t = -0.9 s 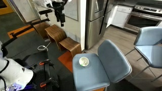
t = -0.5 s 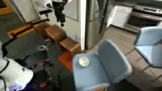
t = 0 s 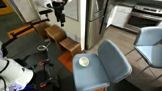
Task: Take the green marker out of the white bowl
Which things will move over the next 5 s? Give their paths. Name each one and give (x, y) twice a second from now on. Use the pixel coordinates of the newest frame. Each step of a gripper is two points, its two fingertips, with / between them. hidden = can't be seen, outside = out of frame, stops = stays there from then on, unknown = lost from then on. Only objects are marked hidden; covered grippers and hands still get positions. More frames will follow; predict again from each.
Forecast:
green marker: (83, 64) (83, 64) (83, 64) (83, 64) (83, 64) (83, 64) (83, 64) (83, 64) (84, 63) (85, 63) (88, 64)
gripper: (63, 26)/(59, 22) (63, 26)/(59, 22) (71, 41)/(66, 36) (72, 54)/(67, 49) (77, 59)/(72, 55) (83, 61)/(78, 57) (87, 63)/(81, 59) (87, 63)/(82, 60) (85, 64)/(82, 62) (86, 64)/(85, 63) (90, 64)/(89, 63)

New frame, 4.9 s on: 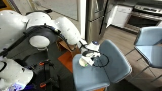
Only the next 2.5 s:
green marker: (88, 63) (90, 68) (93, 70) (95, 72) (95, 74) (91, 68)
gripper: (89, 63)/(88, 63) (93, 68)/(92, 67) (96, 72)/(95, 71) (100, 73)/(99, 72) (102, 75)/(98, 71) (102, 75)/(97, 69)

